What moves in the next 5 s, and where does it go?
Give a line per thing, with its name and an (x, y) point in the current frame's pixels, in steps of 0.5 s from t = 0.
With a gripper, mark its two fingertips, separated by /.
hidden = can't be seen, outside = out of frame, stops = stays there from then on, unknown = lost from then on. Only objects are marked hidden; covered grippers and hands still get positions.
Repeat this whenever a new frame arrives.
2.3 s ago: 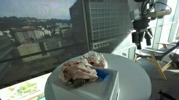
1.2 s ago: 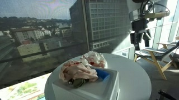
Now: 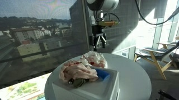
pink cloth: (79, 72) (79, 72) (79, 72) (79, 72) (79, 70) (81, 61) (82, 47) (88, 42) (93, 39) (99, 47) (98, 54)
red plush radish with green leaves: (79, 77) (79, 77) (79, 77) (79, 77) (80, 75) (81, 74) (82, 75) stops
gripper: (104, 48)/(96, 51) (94, 54)/(86, 57) (86, 61)/(79, 67) (85, 71)/(81, 78) (85, 71)/(84, 73) (86, 59)/(85, 59) (83, 32)/(82, 32) (87, 15)/(86, 15) (93, 28)/(92, 28) (99, 36)/(98, 36) (98, 46)/(97, 46)

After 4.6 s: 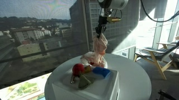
pink cloth: (100, 49) (97, 55) (95, 58) (96, 60) stops
red plush radish with green leaves: (81, 76) (81, 76) (81, 76) (81, 76) (81, 76) (81, 76) (81, 76) (81, 76) (81, 75) (80, 72) (78, 69)
gripper: (99, 38)/(99, 38) (97, 47)/(96, 47) (94, 50)/(94, 50) (94, 56)/(94, 56) (95, 59)/(95, 59) (96, 62)/(94, 62) (98, 54)/(92, 54) (98, 48)/(92, 48) (91, 56)/(87, 59) (83, 66)/(79, 72) (81, 69)/(79, 73)

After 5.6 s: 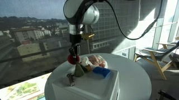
red plush radish with green leaves: (77, 66) (86, 57) (96, 49) (97, 51) (97, 55) (96, 58) (94, 60) stops
gripper: (77, 60)/(76, 61) (81, 39)/(80, 39) (97, 43)/(96, 43) (103, 52)/(102, 52) (98, 51)/(97, 52) (96, 56)/(95, 56) (94, 57)/(92, 59) (96, 50)/(92, 52) (103, 48)/(99, 51) (105, 54)/(100, 57) (106, 55)/(102, 59)

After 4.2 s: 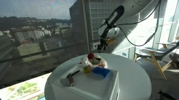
pink cloth: (97, 62) (97, 62) (97, 62) (97, 62) (97, 62) (97, 62) (97, 62) (97, 60) (97, 59) stops
white and red plastic bag: (94, 62) (94, 62) (94, 62) (94, 62) (94, 62) (94, 62) (94, 61) (95, 60) (95, 58) (95, 57) (96, 55)
gripper: (105, 50)/(100, 53) (106, 55)/(102, 59) (105, 54)/(101, 58) (104, 55)/(101, 59) (103, 57)/(99, 60) (102, 59)/(101, 60) (102, 58)/(102, 58) (103, 53)/(102, 54) (102, 49)/(102, 49) (102, 43)/(101, 44) (101, 41)/(101, 41)

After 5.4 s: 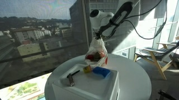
gripper: (101, 39)/(100, 39) (101, 43)/(99, 45) (101, 34)/(98, 40) (98, 43)/(94, 48) (98, 45)/(93, 49) (96, 52)/(91, 56) (93, 57)/(88, 61) (92, 60)/(88, 63) (90, 63)/(89, 64) (86, 63)/(86, 63) (82, 57)/(82, 57)

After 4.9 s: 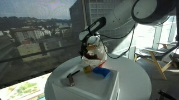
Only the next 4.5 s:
gripper: (82, 58)/(82, 58) (82, 52)/(82, 52) (83, 49)/(83, 49) (84, 53)/(82, 56) (89, 53)/(86, 57) (89, 60)/(87, 66) (85, 60)/(82, 67) (85, 63)/(83, 70) (89, 67)/(87, 74) (88, 70)/(88, 74)

